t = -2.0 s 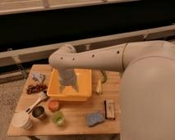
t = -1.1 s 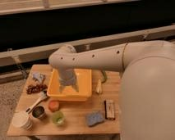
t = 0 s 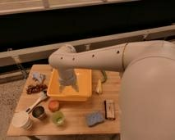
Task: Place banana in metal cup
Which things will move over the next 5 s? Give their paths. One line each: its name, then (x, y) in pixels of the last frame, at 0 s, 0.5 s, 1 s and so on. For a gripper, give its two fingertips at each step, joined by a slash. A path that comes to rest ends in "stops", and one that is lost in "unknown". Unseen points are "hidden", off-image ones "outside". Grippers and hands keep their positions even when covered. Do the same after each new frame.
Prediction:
robot's right gripper: (62, 92)/(78, 90) (62, 92)/(79, 90) (73, 88)/(89, 88) (86, 83)/(102, 84) (93, 81)/(108, 83) (95, 83)/(109, 86) (95, 83)/(108, 85) (95, 84)/(107, 85) (94, 83)/(106, 85) (96, 84)/(101, 84) (99, 84)/(100, 84)

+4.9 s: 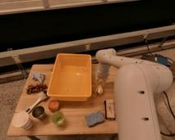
pale yellow banana piece: (100, 88) (100, 85) (101, 83) (97, 80) (82, 81) (66, 83) (56, 88) (50, 91) (49, 92) (45, 94) (41, 97)
robot's right gripper: (99, 84)/(100, 84) (102, 84)/(103, 84) (102, 80)/(103, 80) (97, 75)/(98, 74) (81, 74)/(82, 74) (64, 77)/(65, 77) (53, 82)/(55, 82) (48, 85)/(49, 84) (46, 85)/(48, 84) (46, 85)/(47, 85) (34, 90)/(35, 89)

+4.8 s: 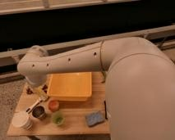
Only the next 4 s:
pale yellow banana piece: (42, 95) (39, 99) (36, 104) (34, 109) (37, 110) (39, 110) stops
robot's right gripper: (38, 89)/(39, 88) (33, 92)/(34, 91) (31, 96)/(32, 95) (28, 102)/(29, 101) (32, 105)/(33, 104) (35, 103)/(37, 102) (29, 106)/(43, 98) (28, 107)/(44, 97) (27, 107)/(45, 97)

